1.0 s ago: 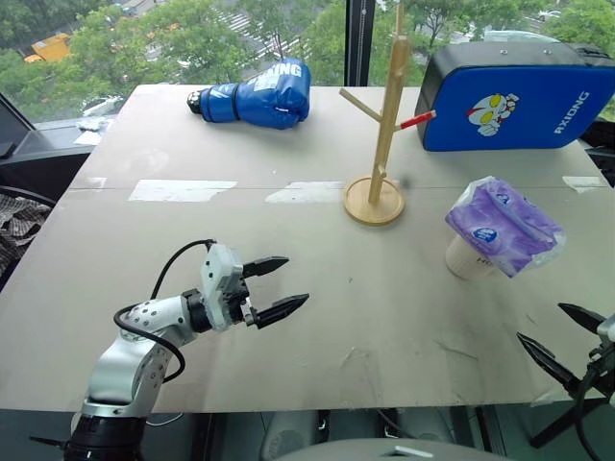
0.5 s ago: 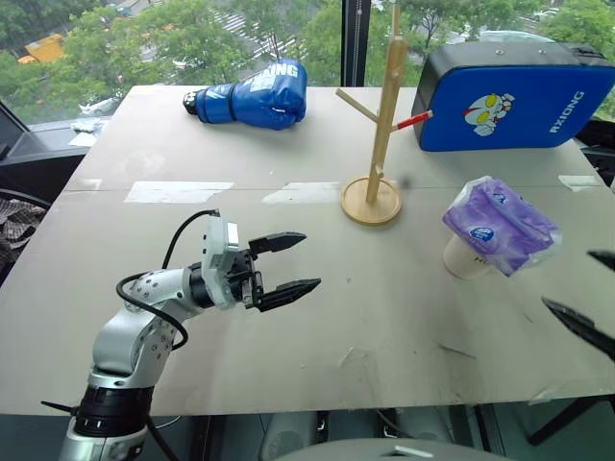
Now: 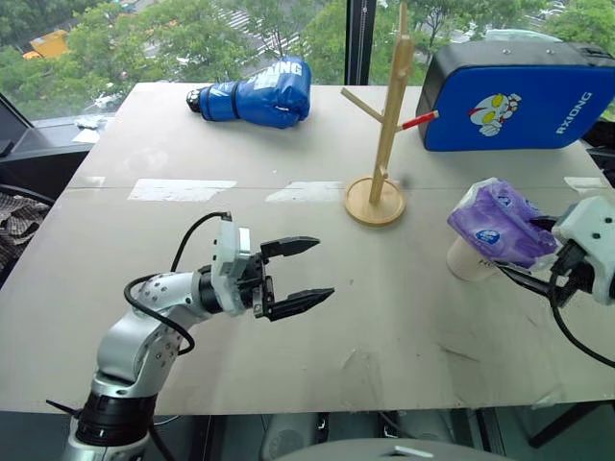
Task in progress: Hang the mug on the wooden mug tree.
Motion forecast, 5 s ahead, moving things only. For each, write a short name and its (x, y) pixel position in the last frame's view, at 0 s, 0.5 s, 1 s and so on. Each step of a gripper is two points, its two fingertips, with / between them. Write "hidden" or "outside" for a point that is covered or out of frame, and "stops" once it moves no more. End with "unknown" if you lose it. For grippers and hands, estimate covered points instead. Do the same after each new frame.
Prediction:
purple tissue pack: (506, 226) (513, 215) (539, 223) (564, 231) (584, 237) (584, 237) (571, 234) (571, 234) (571, 234) hidden (582, 236)
pale pink mug: (484, 246) (484, 246) (484, 246) (484, 246) (484, 246) (490, 250) (481, 172) (443, 140) (410, 146) (401, 159) (406, 159)
left gripper: (320, 241)/(334, 290) (322, 240)/(338, 288) (324, 239)/(340, 288) (327, 238)/(342, 287) (327, 237)/(341, 287) (322, 236)/(338, 284) (299, 216)/(321, 260) (287, 210)/(314, 253) (259, 211)/(290, 250) (248, 212)/(281, 250) (259, 220)/(288, 257)
right gripper: (529, 221)/(493, 262) (519, 235)/(509, 242) (530, 238)/(508, 248) (541, 241)/(507, 254) (544, 244)/(505, 257) (527, 249)/(520, 255) (524, 164)/(518, 170) (479, 127)/(475, 133) (432, 116)/(428, 129) (454, 118)/(442, 145) (523, 132)/(499, 160)

